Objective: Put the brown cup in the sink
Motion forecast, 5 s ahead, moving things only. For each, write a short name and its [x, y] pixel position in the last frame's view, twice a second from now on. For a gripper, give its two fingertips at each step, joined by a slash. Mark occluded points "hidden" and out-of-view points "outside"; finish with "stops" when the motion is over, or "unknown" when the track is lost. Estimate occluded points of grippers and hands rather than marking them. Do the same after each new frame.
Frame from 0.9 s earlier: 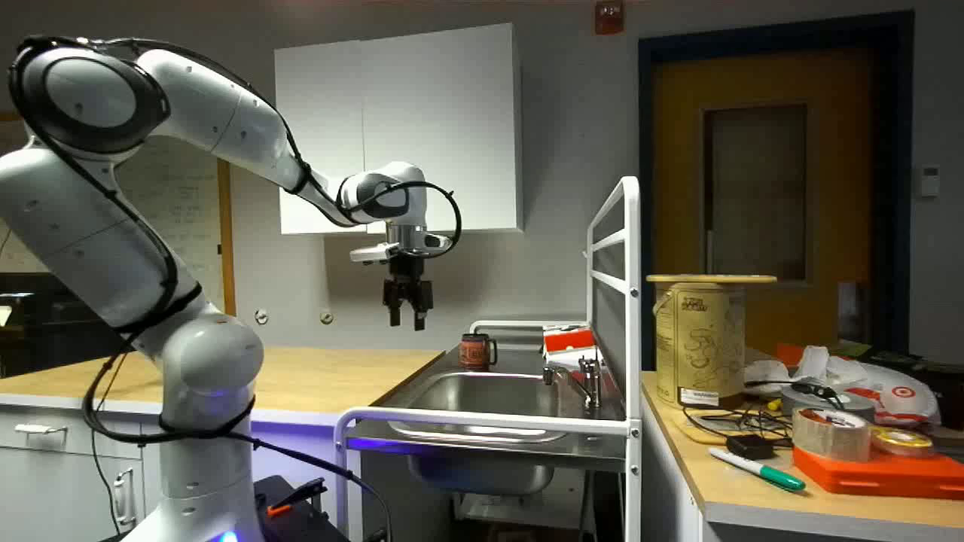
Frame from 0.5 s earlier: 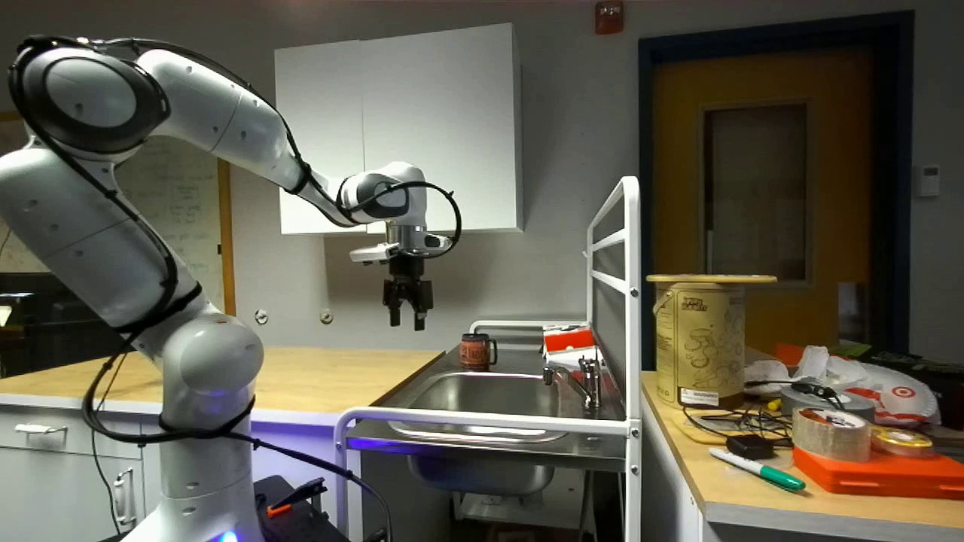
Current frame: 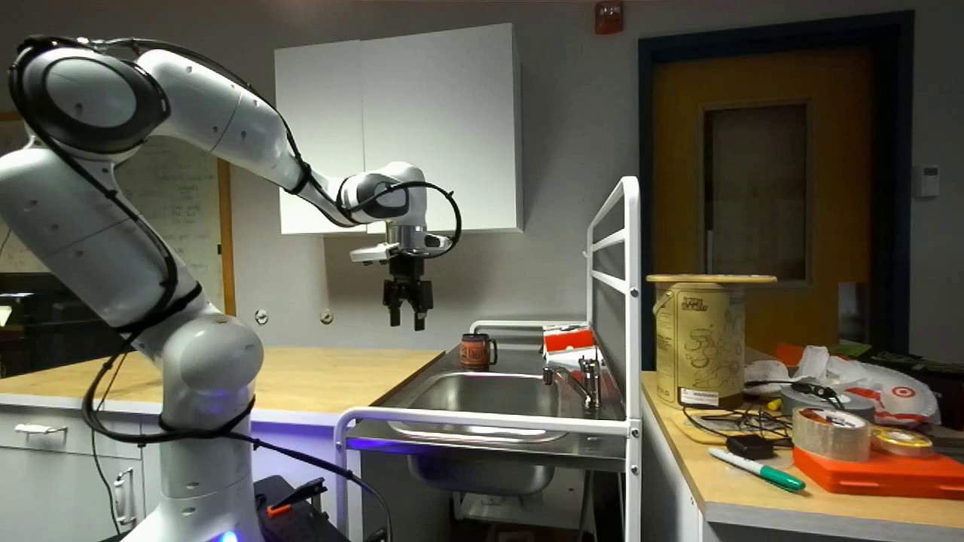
brown cup: [476, 352] [476, 352] [476, 352] [476, 352] [476, 352] [476, 352] [476, 352] [478, 351] [491, 350] [507, 348] [513, 354]
gripper: [420, 329]/[397, 326] [435, 326]/[413, 322] [464, 311]/[444, 309] [491, 304]/[474, 302] [493, 322]/[480, 318] [483, 339]/[470, 336] [483, 350]/[477, 349] [485, 344]/[484, 344] [493, 346]/[492, 345] [513, 341]/[512, 341] [517, 350]/[516, 350]

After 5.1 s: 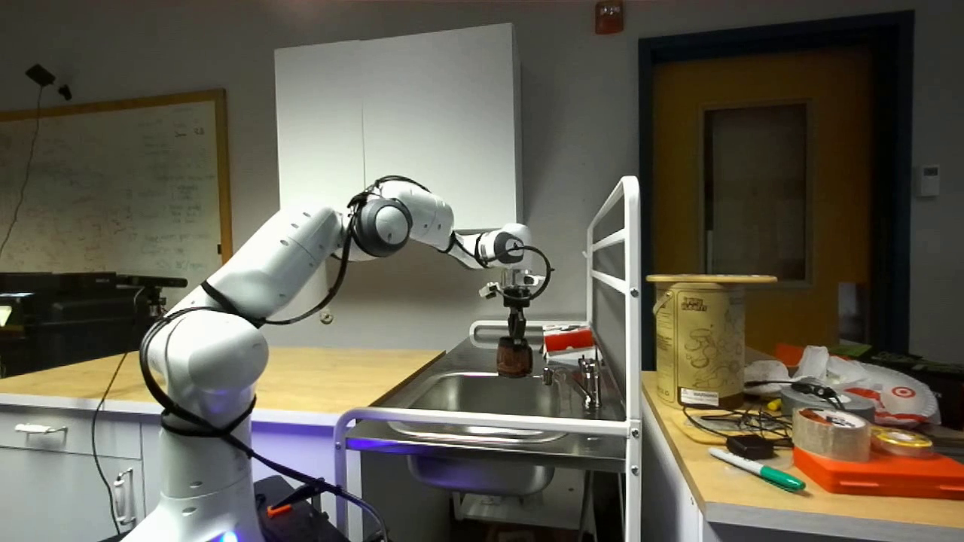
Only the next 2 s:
brown cup: [514, 357] [518, 371] [511, 409] [503, 422] [502, 423]
gripper: [517, 352]/[516, 351] [521, 364]/[521, 363] [512, 414]/[512, 413] [503, 424]/[503, 423] [503, 427]/[502, 422]

